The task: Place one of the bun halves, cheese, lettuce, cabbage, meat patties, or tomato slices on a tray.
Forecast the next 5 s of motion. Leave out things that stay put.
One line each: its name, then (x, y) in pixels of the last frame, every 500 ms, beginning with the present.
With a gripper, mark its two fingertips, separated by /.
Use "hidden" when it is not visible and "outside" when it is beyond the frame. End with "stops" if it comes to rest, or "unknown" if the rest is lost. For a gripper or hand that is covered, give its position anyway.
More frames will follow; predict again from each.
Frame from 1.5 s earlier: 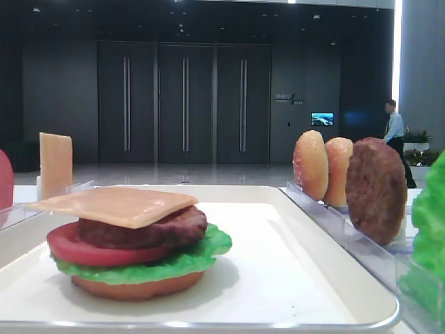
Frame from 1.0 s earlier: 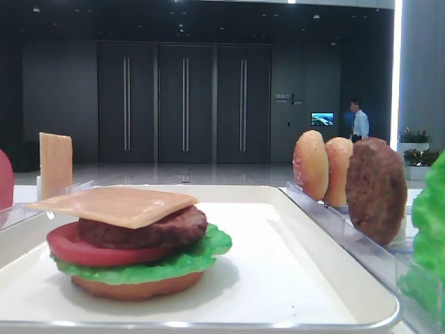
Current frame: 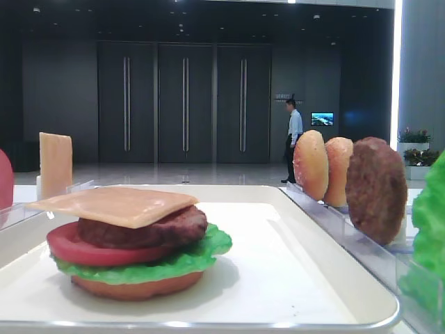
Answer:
robot's right gripper: outside outside outside (436, 14)/outside (435, 24)/outside (435, 24)/outside (405, 20)/(436, 27) (313, 54)/(343, 62) (296, 91)/(326, 97) (292, 109)/(323, 114) (293, 121)/(324, 126)

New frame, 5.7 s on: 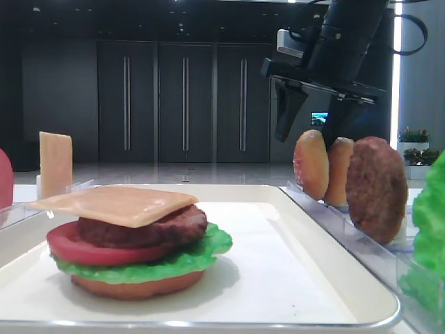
sesame top bun half: (311, 165) (310, 164) (309, 161) (314, 141) (326, 99) (345, 44) (411, 5) hidden hidden hidden (124, 17)
robot's right gripper: (289, 140)/(319, 145) (288, 144)/(317, 148) (298, 146)/(312, 148) (301, 123)/(316, 126) (305, 63)/(321, 68) (324, 14)/(342, 21) outside outside outside outside outside

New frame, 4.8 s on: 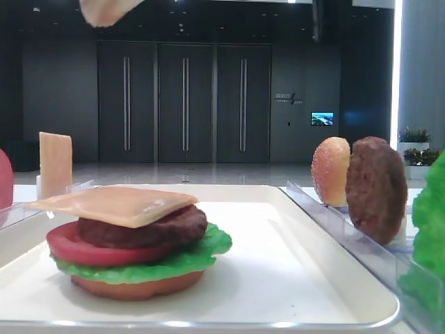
sesame top bun half: (132, 0) (114, 45) (108, 83) (105, 96) (103, 109) (94, 104) (71, 72) (55, 68) (89, 103) (118, 134) (120, 144)
robot's right gripper: outside outside/(157, 29) (133, 26)/(149, 62) (128, 28)/(144, 62) (122, 62)/(138, 94) (120, 59)/(136, 92) (101, 18)/(117, 57) (87, 1)/(100, 43) (123, 62)/(134, 94) (138, 89)/(150, 117) (138, 95)/(150, 123)

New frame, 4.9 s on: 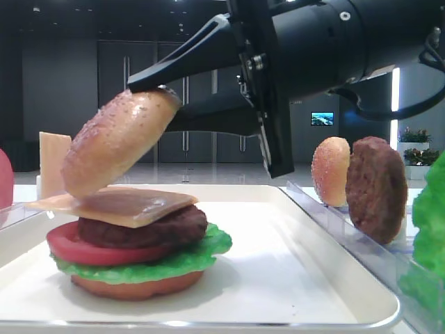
sesame top bun half: (120, 143) (120, 149) (122, 152) (123, 155) (127, 159) (138, 166) (146, 176) (150, 186) stops
robot's right gripper: (140, 95)/(152, 123) (139, 100)/(151, 127) (141, 106)/(154, 132) (141, 105)/(155, 134) (142, 109)/(165, 152) (159, 112)/(186, 150) (169, 123)/(204, 161) (191, 126)/(225, 153) (356, 82)/(387, 97) outside outside

